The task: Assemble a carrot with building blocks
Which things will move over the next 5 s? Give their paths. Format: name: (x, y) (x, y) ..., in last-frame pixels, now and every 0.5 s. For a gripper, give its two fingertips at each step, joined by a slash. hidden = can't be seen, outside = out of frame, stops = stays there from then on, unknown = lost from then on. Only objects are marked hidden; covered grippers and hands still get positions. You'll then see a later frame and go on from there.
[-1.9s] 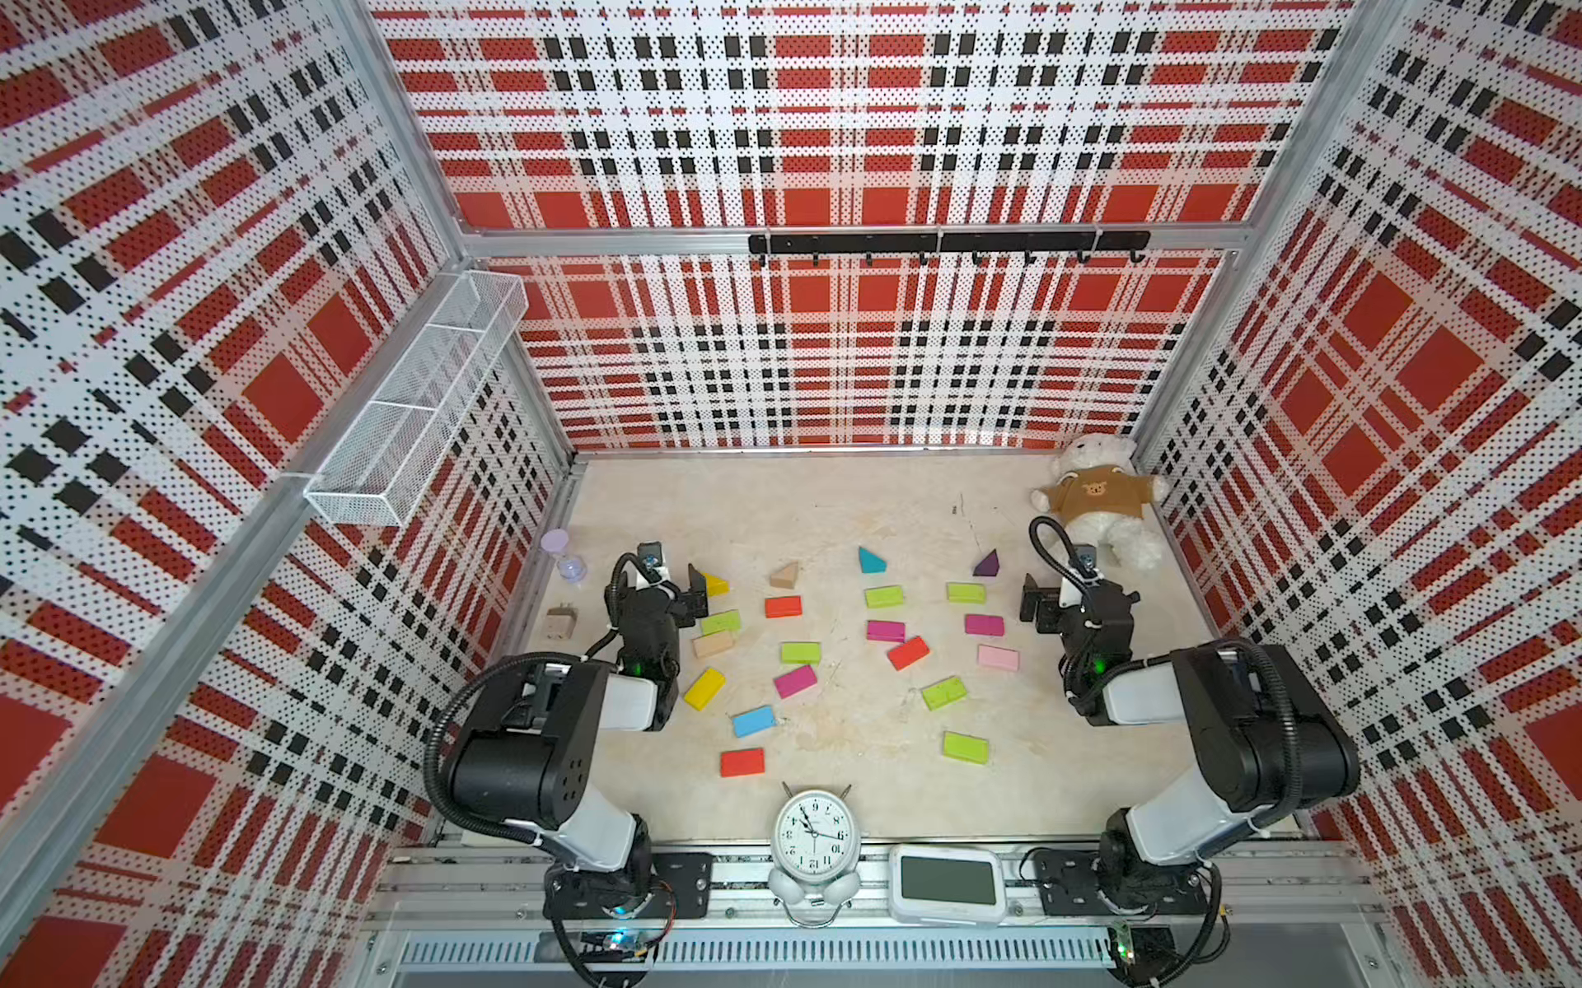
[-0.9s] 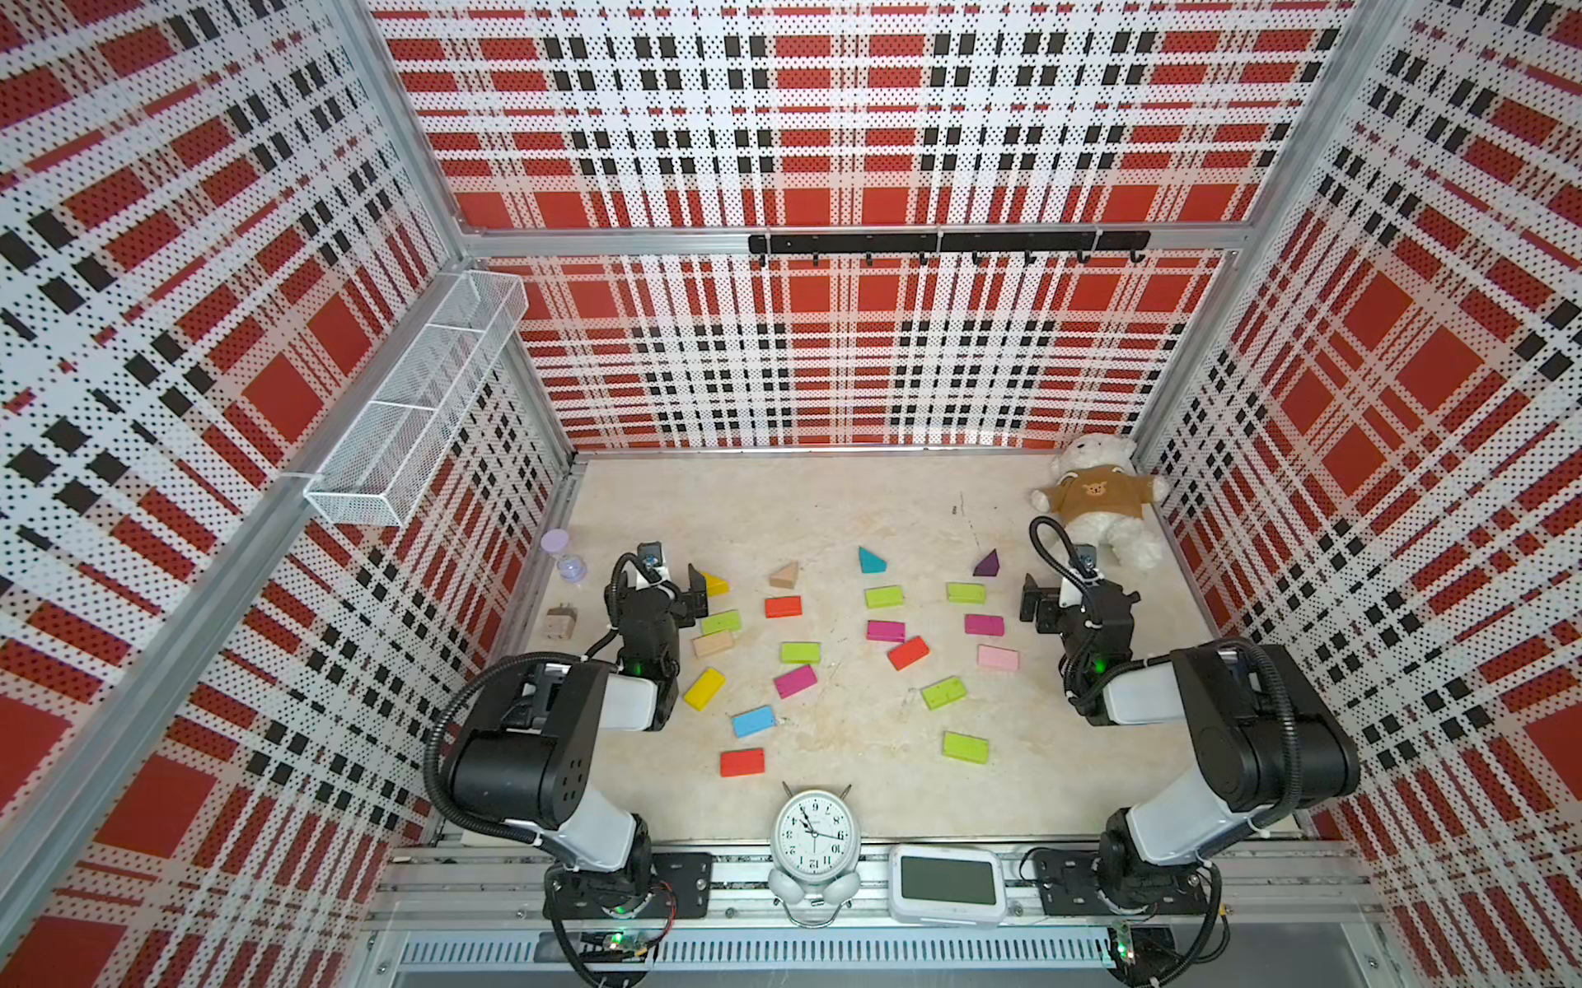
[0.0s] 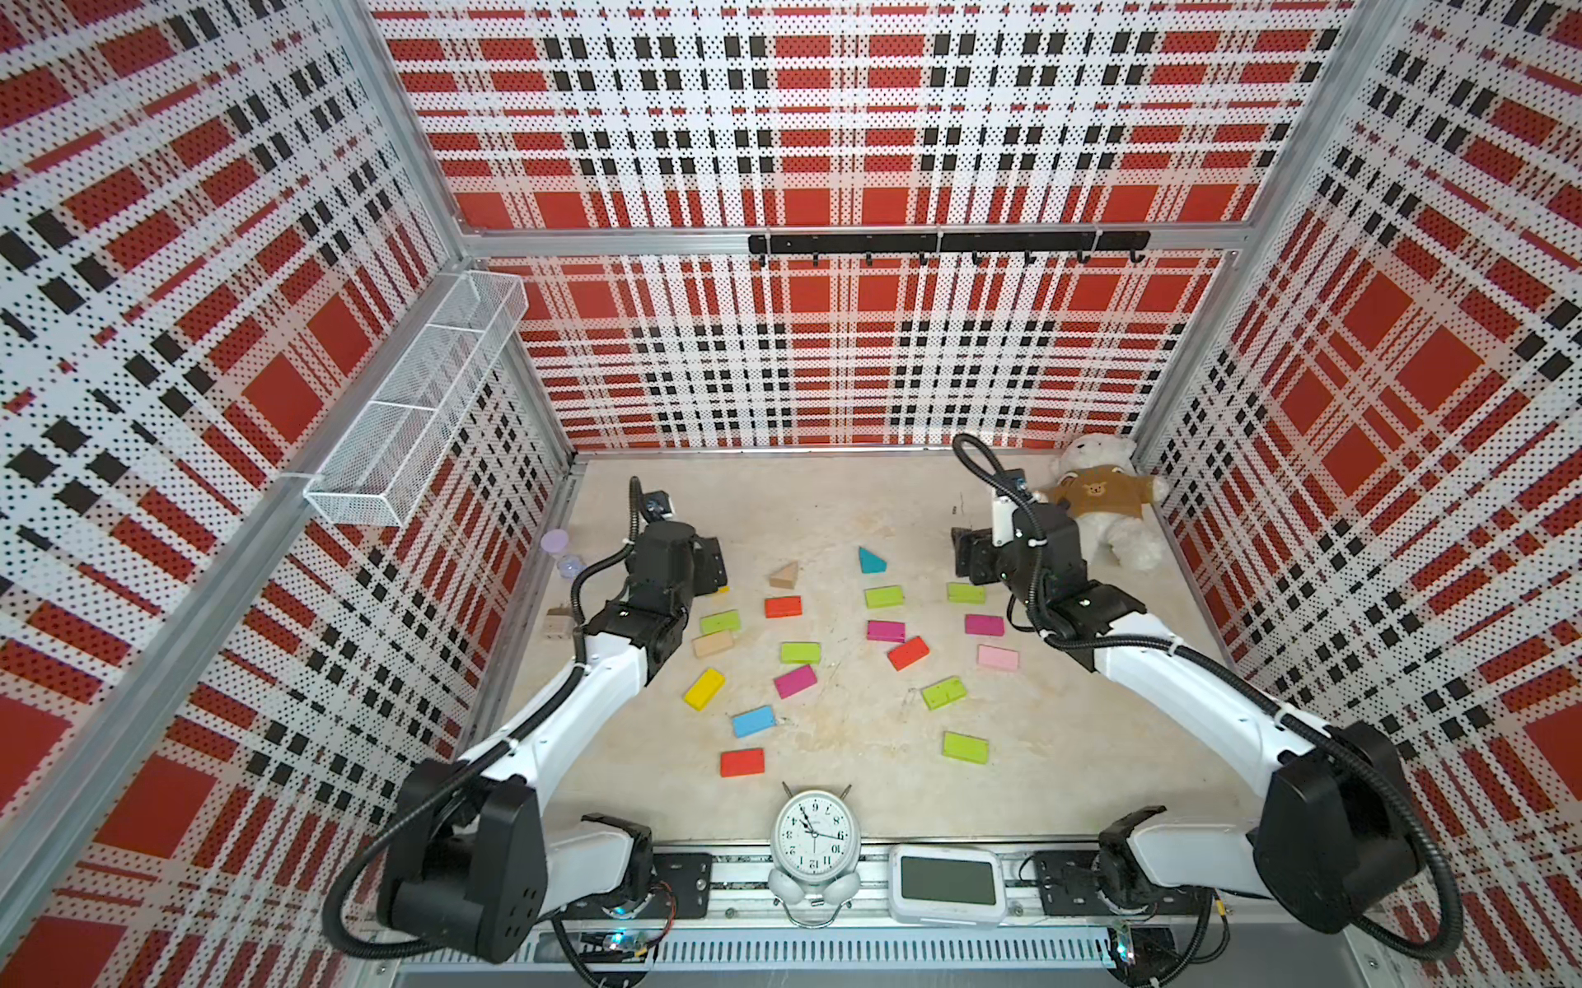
robot's left gripper: (660, 558)/(711, 547) (691, 619)/(736, 610) (698, 620)/(745, 611) (700, 621)/(744, 615) (707, 617)/(744, 615) (708, 612)/(747, 611) (702, 594)/(753, 590) (630, 616)/(682, 590) stops
robot's right gripper: (952, 533)/(1001, 526) (902, 566)/(946, 558) (894, 564)/(940, 557) (893, 564)/(939, 558) (893, 564)/(941, 558) (891, 567)/(939, 560) (872, 561)/(921, 555) (790, 594)/(840, 579) (763, 601)/(812, 590) (760, 607)/(804, 598) (760, 605)/(797, 597)

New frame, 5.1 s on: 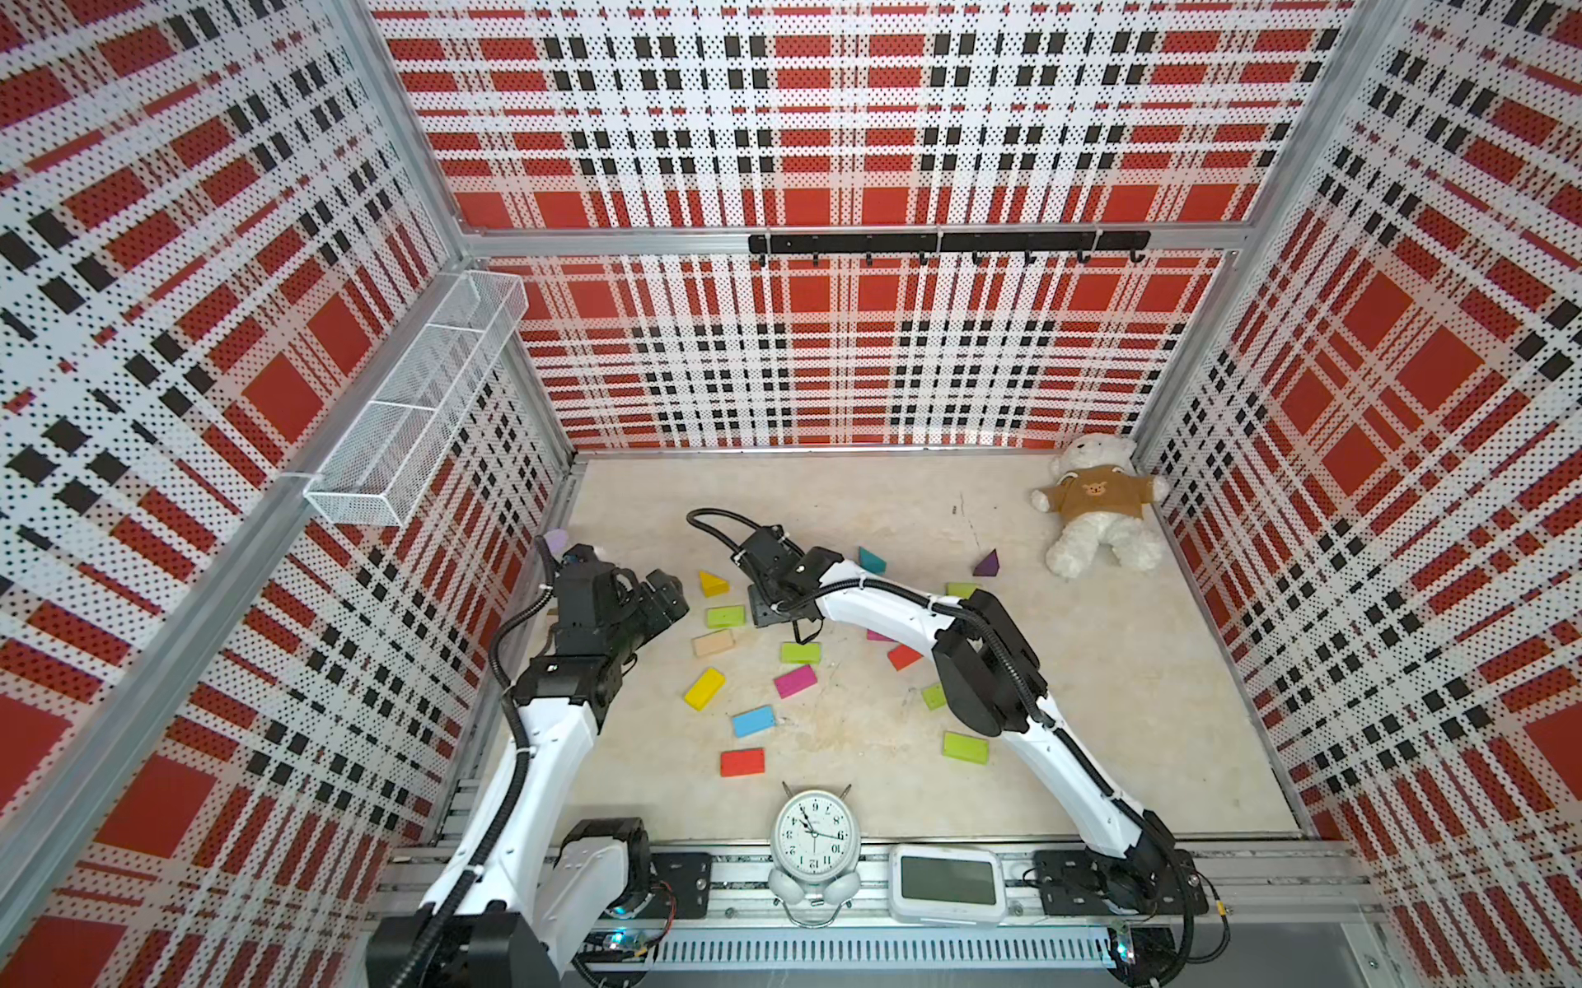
robot's left gripper: (630, 614)/(675, 582) (623, 622)/(668, 589) (624, 625)/(669, 592) (625, 628)/(670, 594) (630, 626)/(667, 599) (663, 639)/(687, 624) (675, 629)/(698, 616) (684, 623)/(705, 612) stops

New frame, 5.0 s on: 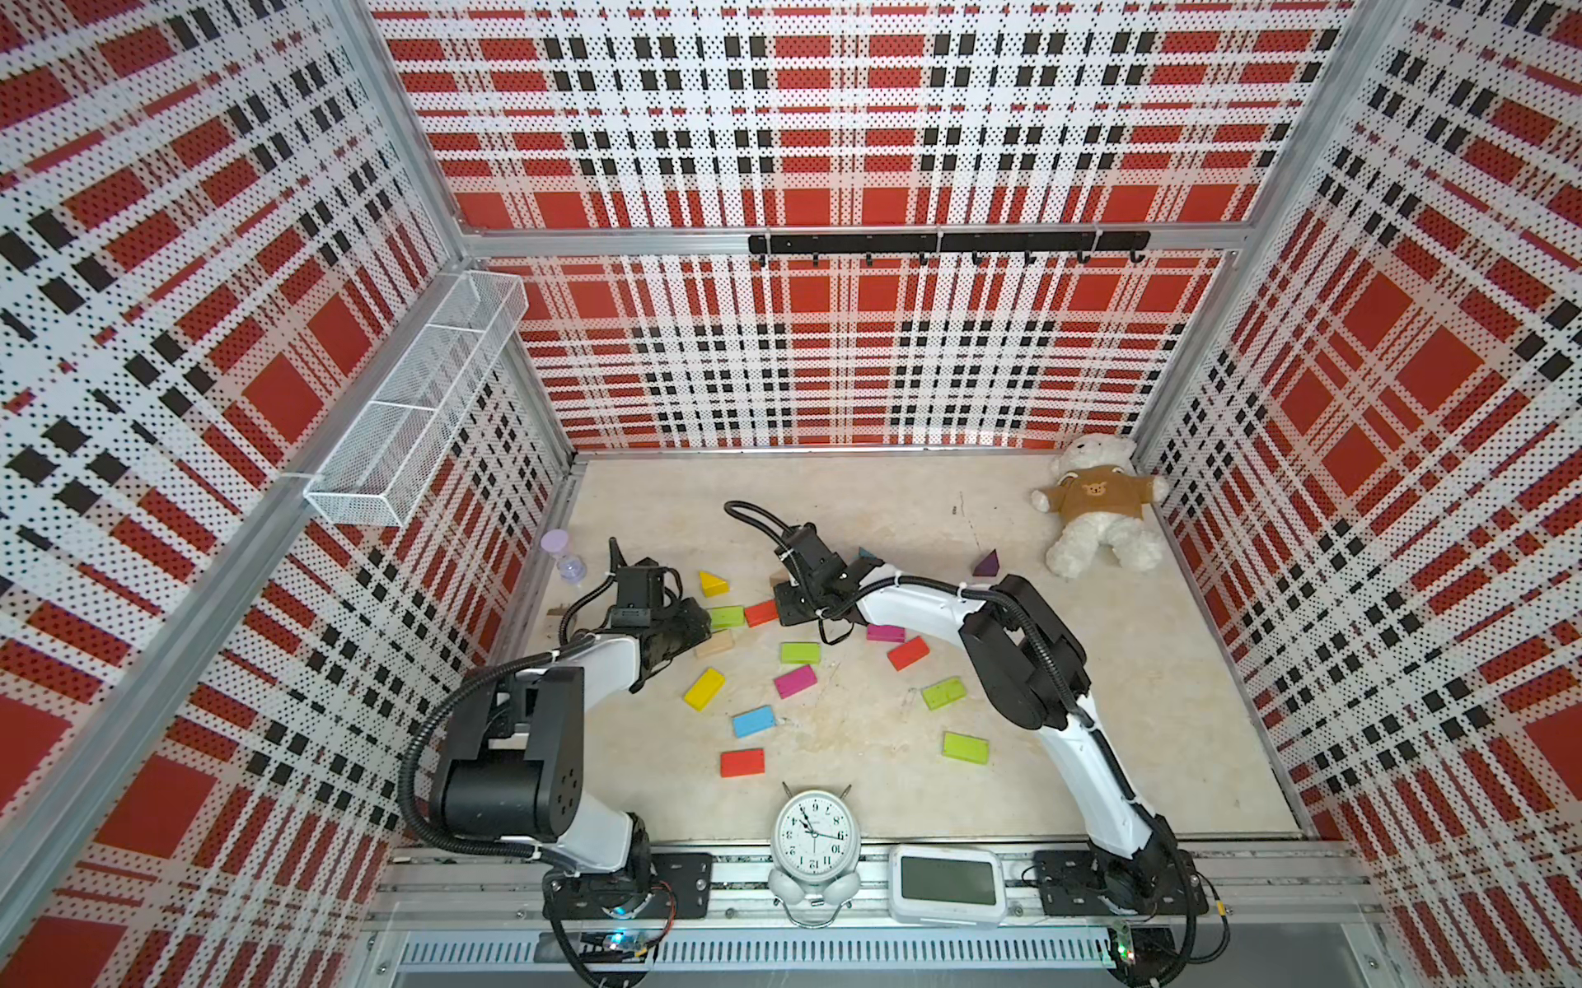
robot's left gripper: (691, 628)/(710, 618) (691, 623)/(711, 613) (693, 619)/(712, 609) (704, 606)/(723, 598) (706, 605)/(725, 597) (703, 591)/(723, 581) (687, 554)/(725, 537) (698, 568)/(736, 558) (699, 572)/(725, 566) (699, 584)/(720, 579) (696, 588)/(715, 582)
robot's right gripper: (782, 604)/(793, 602) (779, 607)/(789, 605) (776, 612)/(786, 610) (776, 612)/(785, 610) (775, 613)/(785, 611) (780, 617)/(796, 614) (794, 582)/(815, 581) (812, 597)/(833, 596) stops

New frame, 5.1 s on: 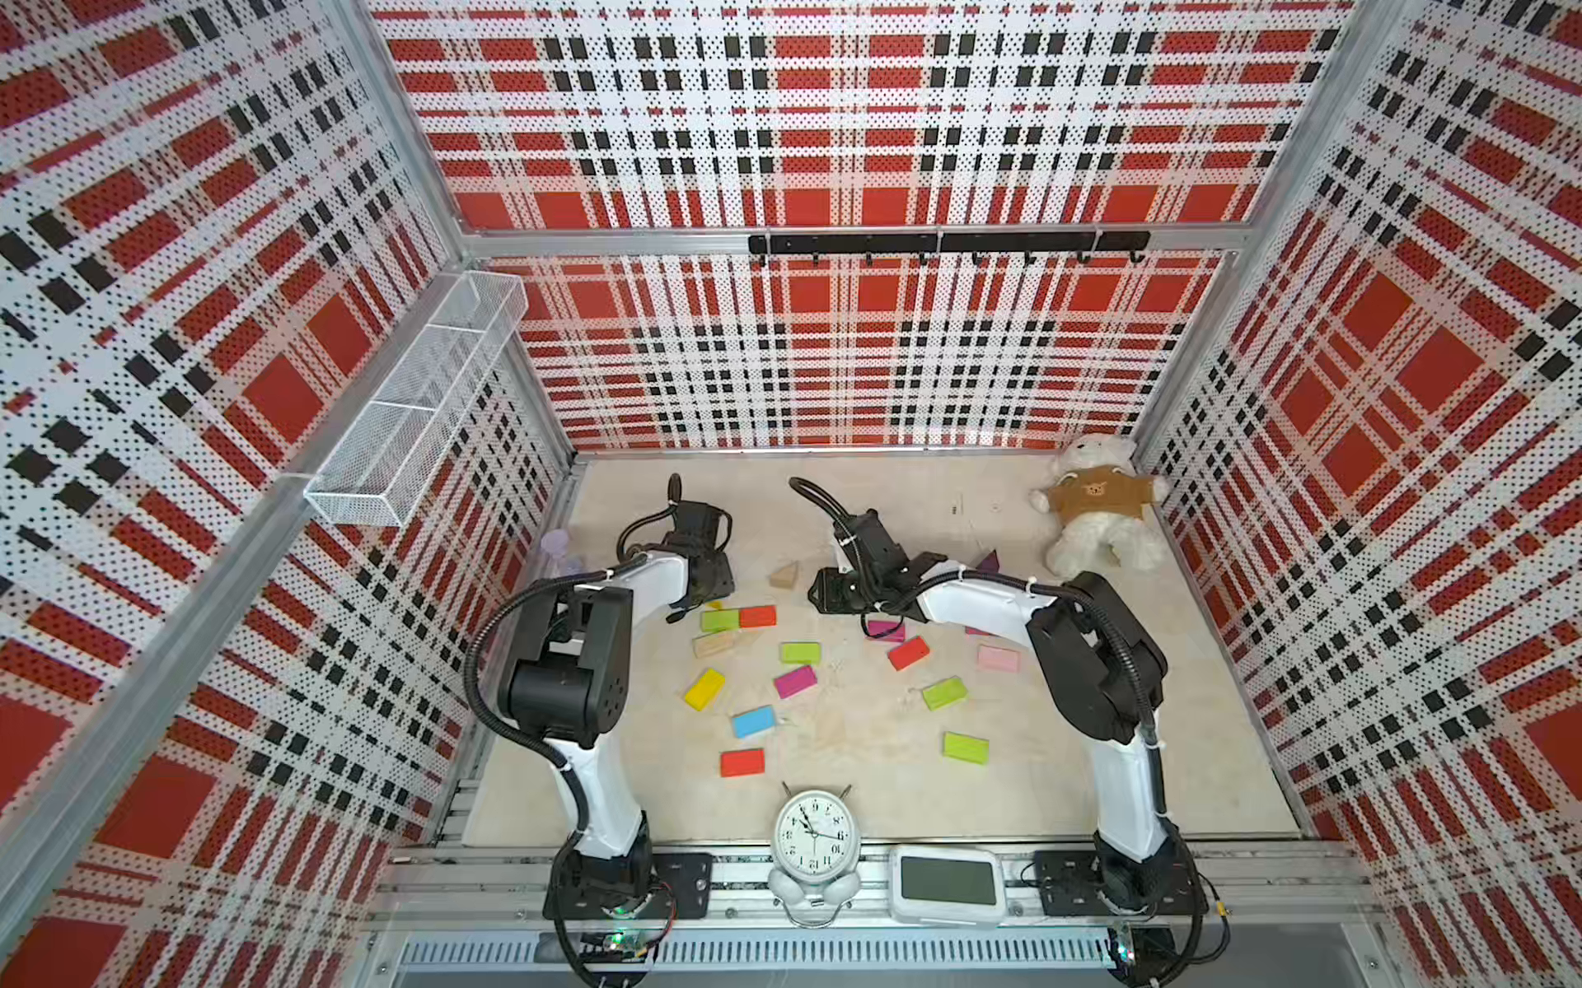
robot's left gripper: (696, 588)/(716, 582) (688, 578)/(715, 568) (666, 578)/(682, 567) (670, 586)/(687, 576) (674, 592)/(691, 580) stops
robot's right gripper: (808, 596)/(827, 596) (804, 597)/(825, 597) (740, 546)/(748, 545) (721, 565)/(729, 564) (715, 571)/(722, 571) (712, 575)/(720, 574) (707, 582)/(715, 581) stops

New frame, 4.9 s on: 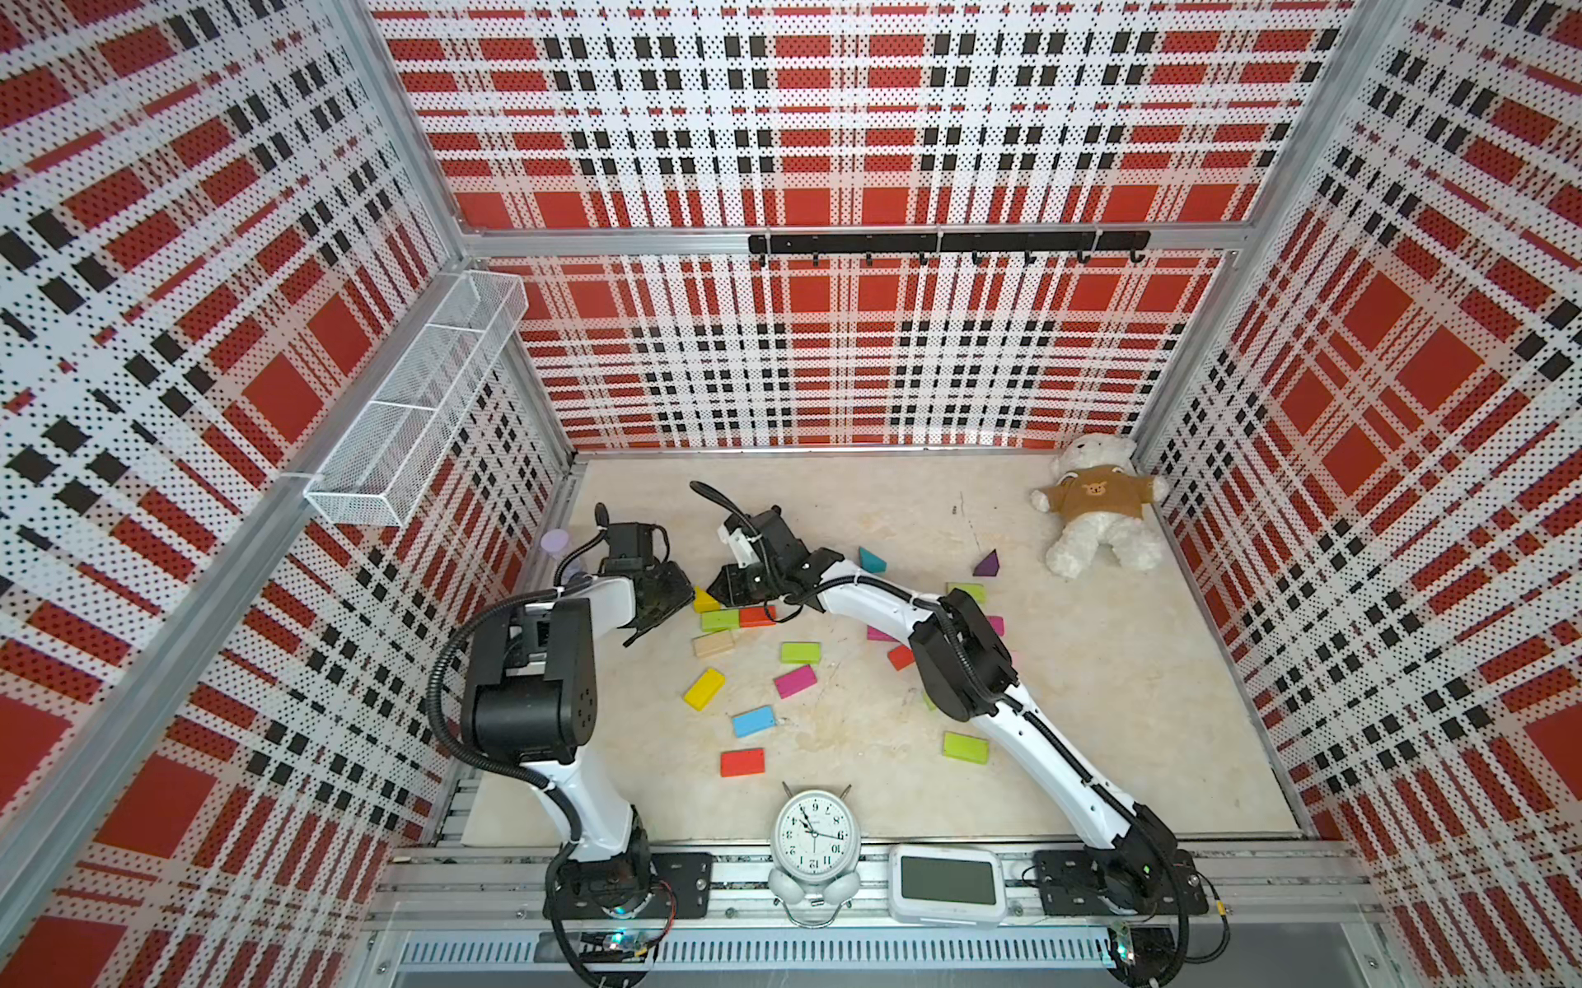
robot's left gripper: (672, 603)/(690, 590) (674, 604)/(692, 591) (675, 605)/(693, 593) (675, 606)/(693, 594) (672, 605)/(690, 592) (666, 575)/(686, 561) (685, 559)/(708, 545) (683, 569)/(706, 554) (684, 579)/(707, 563) stops
robot's right gripper: (706, 594)/(712, 594) (708, 595)/(713, 595) (708, 597)/(713, 596) (709, 597)/(715, 597) (712, 588)/(722, 588) (728, 558)/(747, 556) (767, 531)/(800, 528) (765, 554)/(792, 551) (761, 563)/(788, 559) (765, 565)/(791, 560) (765, 576)/(785, 571)

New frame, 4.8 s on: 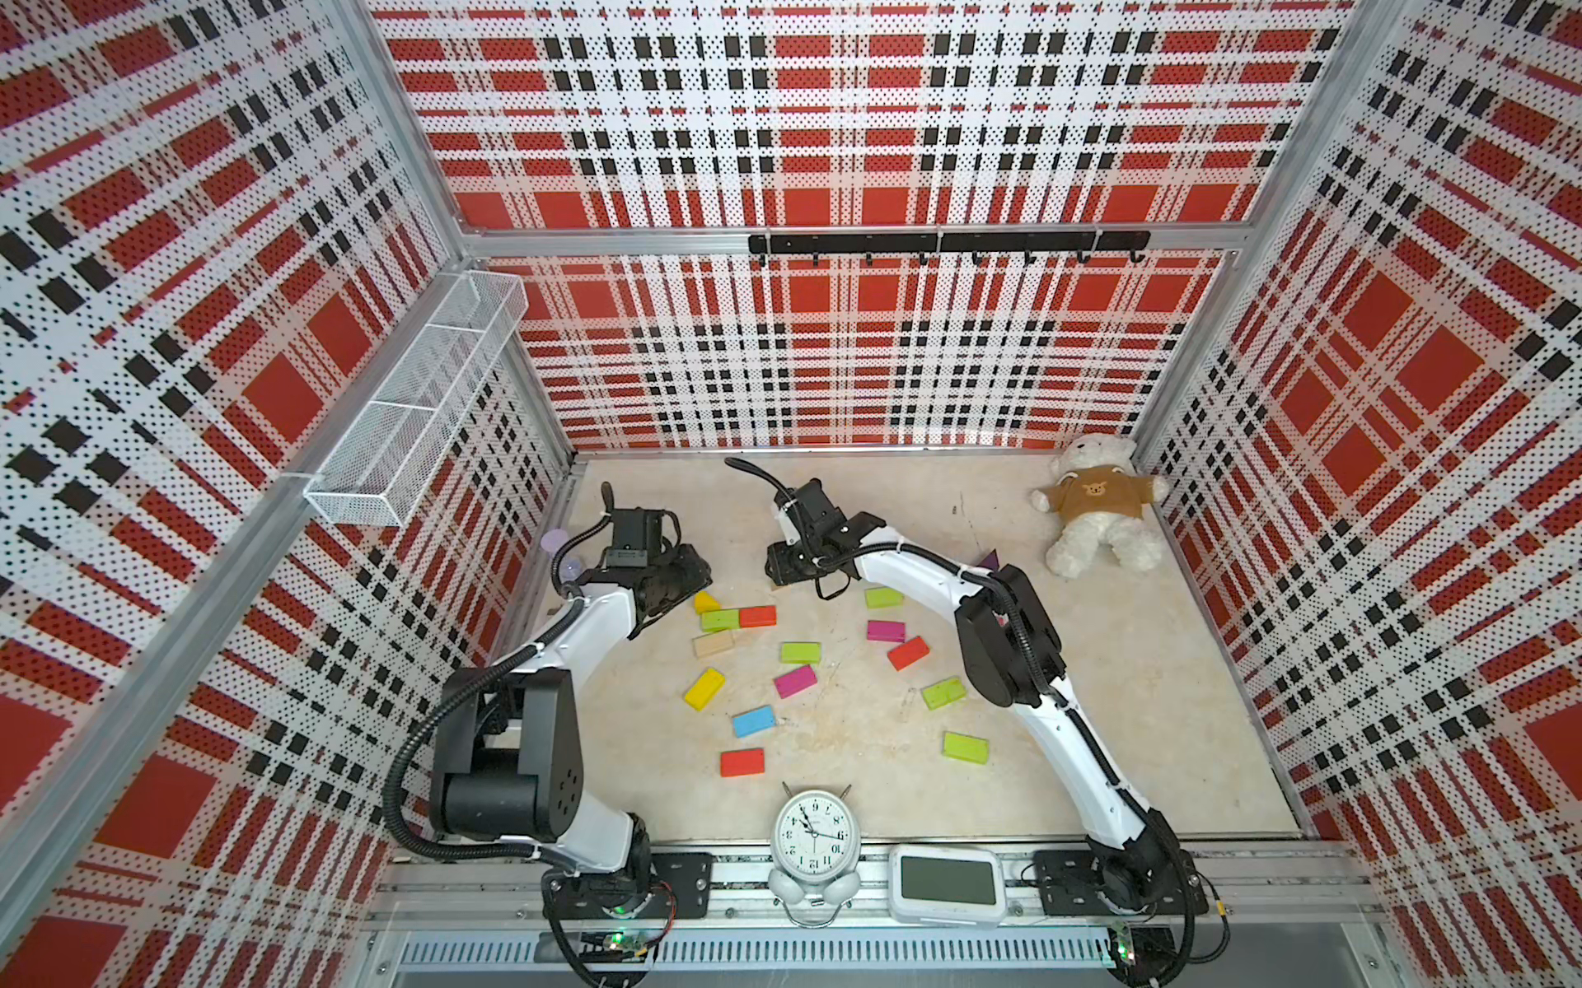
robot's left gripper: (685, 582)/(708, 567) (687, 586)/(709, 571) (687, 588)/(710, 572) (691, 588)/(714, 574) (709, 578)/(730, 567) (733, 585)/(752, 576) (734, 580)/(753, 571) (736, 580)/(754, 571) (748, 587)/(764, 579) stops
robot's right gripper: (765, 571)/(786, 567) (763, 582)/(783, 577) (763, 587)/(782, 582) (761, 590)/(786, 585) (776, 556)/(796, 553) (797, 597)/(805, 596) (782, 599)/(790, 597) (776, 599)/(783, 598) (789, 588)/(797, 587) (789, 557)/(797, 557) (785, 575)/(793, 575)

